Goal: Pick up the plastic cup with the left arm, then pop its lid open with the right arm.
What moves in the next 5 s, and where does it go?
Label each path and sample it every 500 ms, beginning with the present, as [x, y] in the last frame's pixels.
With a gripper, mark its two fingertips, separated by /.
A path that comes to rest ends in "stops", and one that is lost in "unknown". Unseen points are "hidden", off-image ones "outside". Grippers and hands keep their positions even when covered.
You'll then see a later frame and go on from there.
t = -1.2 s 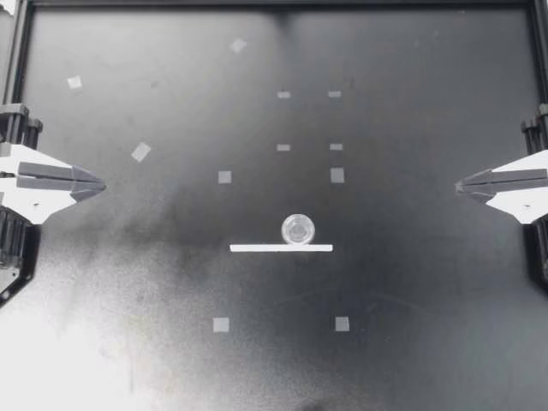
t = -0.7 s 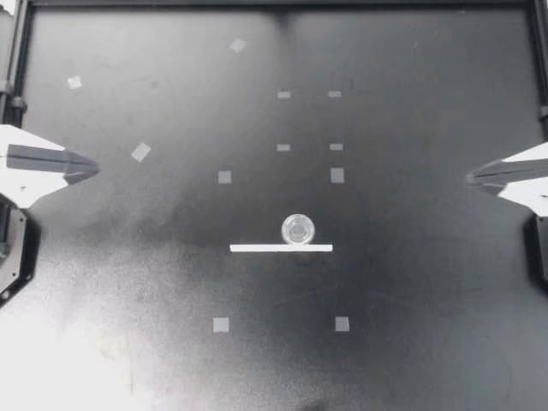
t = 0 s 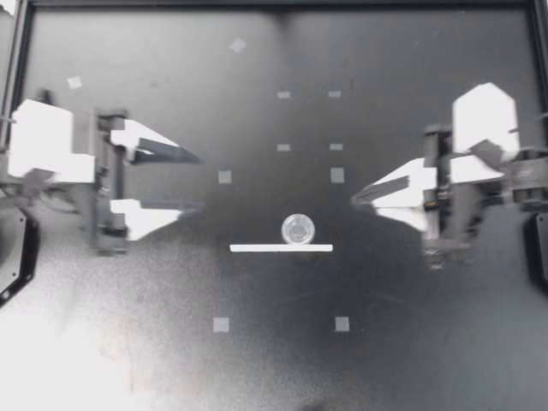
clear plastic cup: [298, 230] [298, 230] [297, 230] [297, 230] [297, 230] [298, 233] [296, 232] [290, 221] [280, 191] [285, 190] [284, 192]
clear plastic lid: [298, 229] [298, 229] [297, 229] [297, 229] [297, 229] [304, 232] [305, 231] [298, 221] [283, 188] [288, 195] [290, 231]
robot's left gripper: [185, 149]/[187, 207] [246, 181]/[249, 229] [259, 193]/[262, 238] [269, 204]/[271, 249] [281, 208]/[283, 252] [289, 209]/[290, 252] [292, 213]/[294, 249] [288, 217]/[288, 233] [273, 179]/[273, 199] [279, 181]/[280, 201] [282, 182]/[283, 202]
robot's right gripper: [366, 195]/[366, 195] [319, 219]/[319, 219] [310, 227]/[310, 227] [306, 229]/[306, 229] [308, 223]/[308, 223] [317, 225]/[317, 225] [312, 226]/[312, 226] [318, 217]/[320, 214] [375, 173]/[363, 171] [327, 190]/[309, 189] [345, 179]/[317, 179]

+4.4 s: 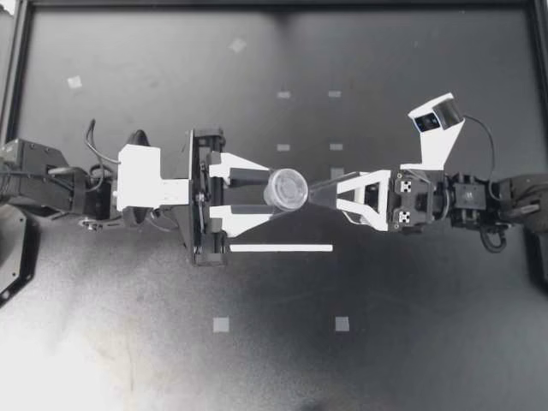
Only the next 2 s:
clear plastic lid: [288, 188] [289, 224] [291, 259] [293, 295] [293, 295]
robot's right gripper: [327, 193]/[311, 192] [345, 179]/[317, 179] [358, 164]/[327, 164] [365, 159]/[331, 157] [355, 173]/[328, 159]

